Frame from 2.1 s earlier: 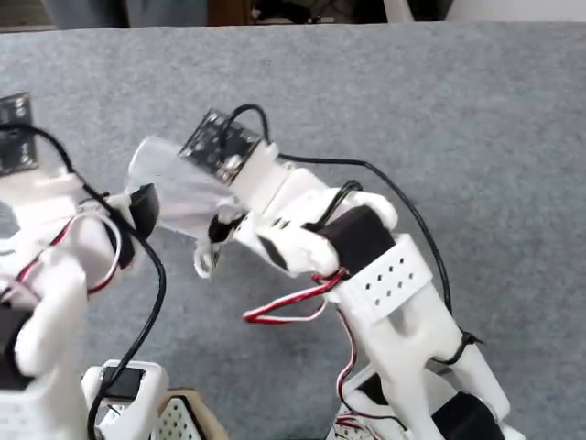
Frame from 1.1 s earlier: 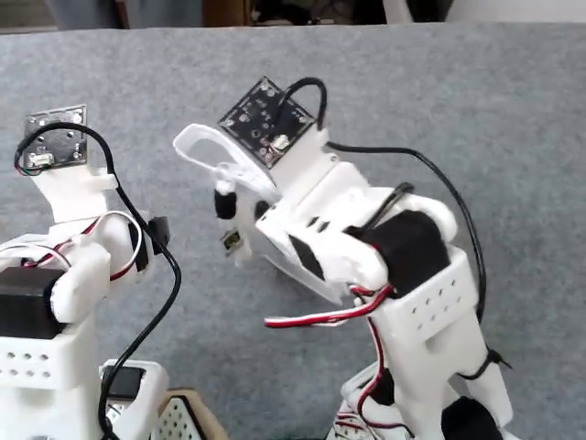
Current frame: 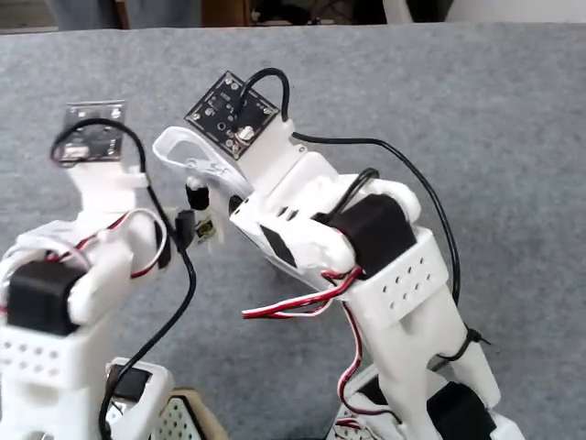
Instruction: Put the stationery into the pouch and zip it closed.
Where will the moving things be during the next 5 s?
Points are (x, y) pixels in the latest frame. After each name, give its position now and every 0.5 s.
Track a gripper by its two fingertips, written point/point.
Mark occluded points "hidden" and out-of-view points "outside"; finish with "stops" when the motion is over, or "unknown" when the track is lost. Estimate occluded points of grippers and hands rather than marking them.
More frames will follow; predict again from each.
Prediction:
translucent zipper pouch: (249, 211) (249, 211) (253, 214) (249, 229) (251, 229) (276, 199) (302, 168) (317, 171) (329, 181) (335, 185) (338, 187)
left gripper: (165, 216)/(191, 211) (161, 218)/(188, 218) (152, 194)/(187, 223) (201, 231)/(205, 236) (222, 270)/(227, 277) (200, 263)/(207, 271) (178, 256)/(187, 264) (196, 254)/(217, 270) (223, 253)/(259, 280) (272, 251)/(320, 297) (304, 253)/(356, 307)
right gripper: (233, 200)/(242, 192) (233, 200)/(242, 192) (244, 221)/(254, 212) (247, 251)/(255, 240) (249, 249)/(256, 238) (276, 196)/(286, 188) (303, 142)/(315, 138) (320, 132)/(332, 130) (333, 134)/(347, 132) (342, 136)/(356, 135) (346, 137)/(362, 137)

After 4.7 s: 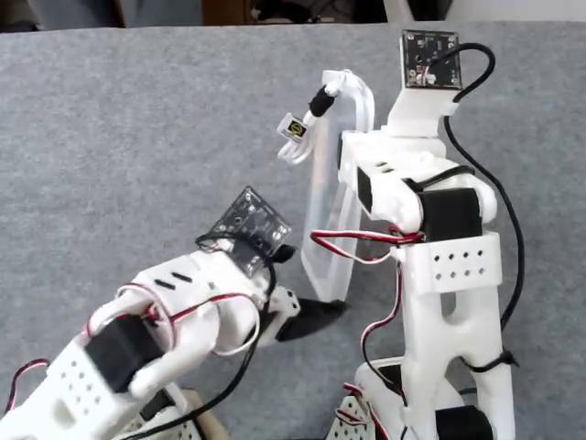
translucent zipper pouch: (337, 186) (338, 188) (342, 188) (336, 190) (328, 193) (320, 195) (317, 196) (317, 196) (310, 177) (307, 175) (300, 180)
left gripper: (294, 249)/(346, 304) (310, 256)/(362, 308) (288, 235)/(338, 267) (283, 244)/(330, 278) (285, 263)/(330, 305) (285, 277)/(329, 324) (286, 268)/(329, 312) (304, 262)/(342, 306) (260, 246)/(300, 280) (229, 236)/(272, 263) (241, 242)/(287, 271)
right gripper: (344, 137)/(359, 137) (347, 137)/(364, 138) (349, 141)/(372, 141) (342, 142)/(365, 142) (332, 142)/(352, 141) (323, 142)/(341, 142) (318, 144)/(336, 143) (319, 147)/(337, 145) (320, 153)/(337, 150) (324, 171)/(341, 166) (314, 183)/(332, 177)

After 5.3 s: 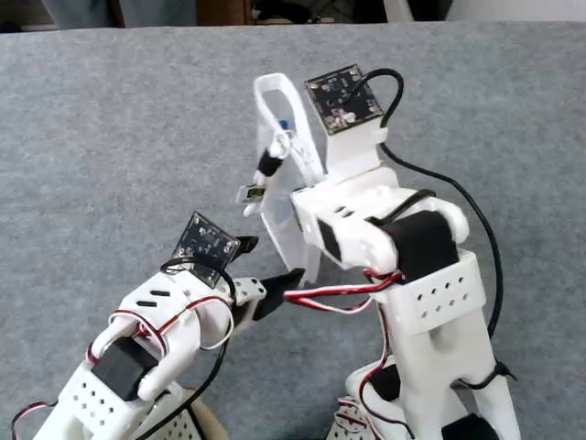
translucent zipper pouch: (290, 184) (279, 200) (279, 198) (278, 197) (284, 230) (289, 257) (288, 257) (290, 256) (296, 253) (290, 255) (292, 258)
left gripper: (258, 240)/(305, 270) (251, 234)/(300, 259) (251, 229)/(299, 261) (251, 224)/(298, 262) (211, 222)/(244, 240) (178, 221)/(200, 222) (176, 221)/(215, 227) (188, 221)/(239, 233) (222, 207)/(276, 225) (212, 204)/(267, 225) (226, 179)/(243, 185)
right gripper: (299, 192)/(317, 186) (285, 203)/(307, 196) (285, 210)/(313, 202) (285, 216)/(319, 208) (286, 218)/(315, 209) (286, 218)/(310, 209) (284, 216)/(309, 206) (286, 215)/(311, 206) (291, 213)/(315, 204) (287, 212)/(310, 203) (290, 217)/(313, 208)

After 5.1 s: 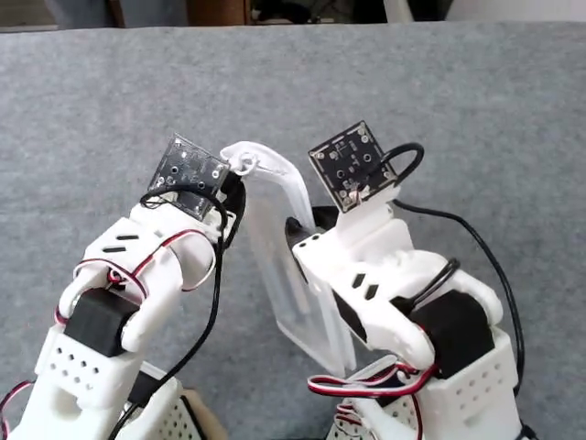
translucent zipper pouch: (292, 258) (292, 262) (289, 269) (288, 263) (289, 266) (288, 269) (290, 277) stops
left gripper: (229, 174)/(238, 177) (238, 171)/(247, 176) (245, 170)/(255, 176) (256, 179)/(264, 185) (260, 197)/(268, 204) (261, 216)/(268, 224) (265, 229)/(272, 239) (267, 233)/(275, 243) (267, 233)/(274, 244) (266, 232)/(274, 243) (248, 215)/(256, 226)
right gripper: (291, 218)/(314, 209) (296, 242)/(318, 229) (283, 268)/(305, 257) (293, 262)/(315, 247) (311, 223)/(328, 209) (314, 192)/(326, 180) (331, 149)/(352, 142) (286, 154)/(317, 145) (279, 163)/(305, 155) (287, 169)/(305, 164) (291, 173)/(306, 169)

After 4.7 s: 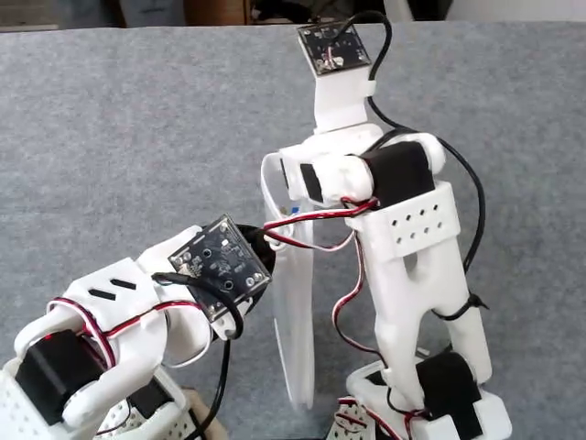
translucent zipper pouch: (292, 280) (289, 280) (301, 280) (301, 280) (311, 272) (321, 268) (325, 274) (326, 276) (320, 272) (301, 262) (283, 252)
left gripper: (266, 232)/(274, 243) (237, 204)/(244, 214) (175, 192)/(261, 252) (206, 259)/(277, 340) (221, 257)/(288, 337) (247, 256)/(309, 337) (309, 251)/(358, 333) (338, 231)/(380, 314) (330, 221)/(366, 295) (319, 220)/(343, 266) (309, 220)/(320, 236)
right gripper: (290, 171)/(305, 168) (292, 173)/(307, 170) (306, 175)/(319, 171) (307, 175)/(320, 171) (340, 171)/(351, 170) (368, 168)/(378, 170) (376, 174)/(386, 176) (379, 177)/(389, 179) (380, 180)/(390, 181) (376, 184)/(386, 183) (372, 187)/(383, 184)

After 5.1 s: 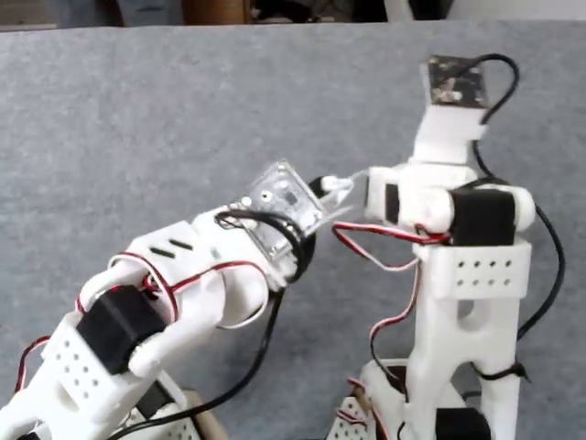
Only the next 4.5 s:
translucent zipper pouch: (279, 250) (259, 262) (241, 272) (246, 281) (251, 286) (256, 291) (260, 295) (264, 297) (261, 293) (260, 293)
left gripper: (307, 220)/(316, 230) (277, 236)/(287, 247) (256, 244)/(268, 257) (264, 251)/(276, 266) (272, 258)/(283, 275) (280, 265)/(289, 283) (284, 268)/(289, 293) (285, 269)/(283, 303) (282, 266)/(290, 284) (281, 265)/(289, 283)
right gripper: (371, 188)/(382, 184) (371, 214)/(385, 199) (366, 201)/(379, 182) (300, 170)/(322, 158) (292, 197)/(313, 185) (283, 224)/(303, 213) (282, 235)/(298, 225) (286, 236)/(295, 228) (307, 226)/(316, 220) (294, 226)/(303, 220)

